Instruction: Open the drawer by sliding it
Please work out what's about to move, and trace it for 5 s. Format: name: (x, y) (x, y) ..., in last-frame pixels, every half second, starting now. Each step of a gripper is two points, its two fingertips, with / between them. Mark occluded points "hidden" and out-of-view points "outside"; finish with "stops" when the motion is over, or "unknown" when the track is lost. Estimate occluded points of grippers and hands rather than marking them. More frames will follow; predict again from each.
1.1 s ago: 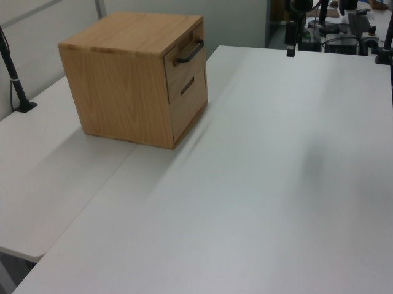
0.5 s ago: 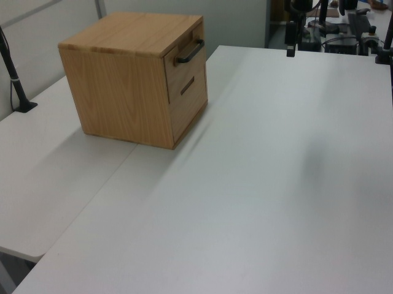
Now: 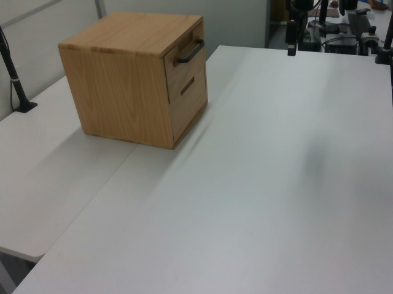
gripper: (299, 43)/(292, 55) (305, 43)/(287, 54) (295, 50)/(269, 54) (263, 56)/(236, 48) (220, 66)/(200, 48) (200, 61)/(188, 44) (194, 56)/(189, 49) (193, 56)/(190, 52) (196, 53)/(190, 44) (198, 51)/(193, 43) (200, 52)/(194, 45)

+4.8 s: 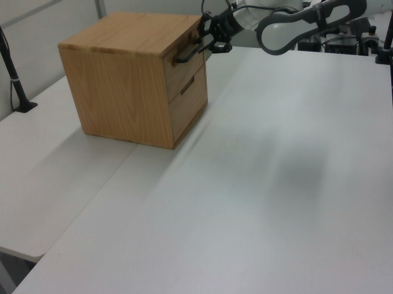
wooden drawer with black handle: (152, 59) (152, 59) (152, 59) (153, 59) (162, 60) (184, 63) (199, 65) (204, 65) stops
gripper: (199, 51)/(194, 43) (200, 53)/(194, 46) (198, 53)/(195, 48) (198, 52)/(195, 48) (207, 53)/(204, 49) (233, 56)/(230, 52) (251, 56)/(249, 54) (255, 57)/(252, 53) (280, 36)/(256, 20) (302, 35)/(273, 31) (325, 29)/(306, 42)

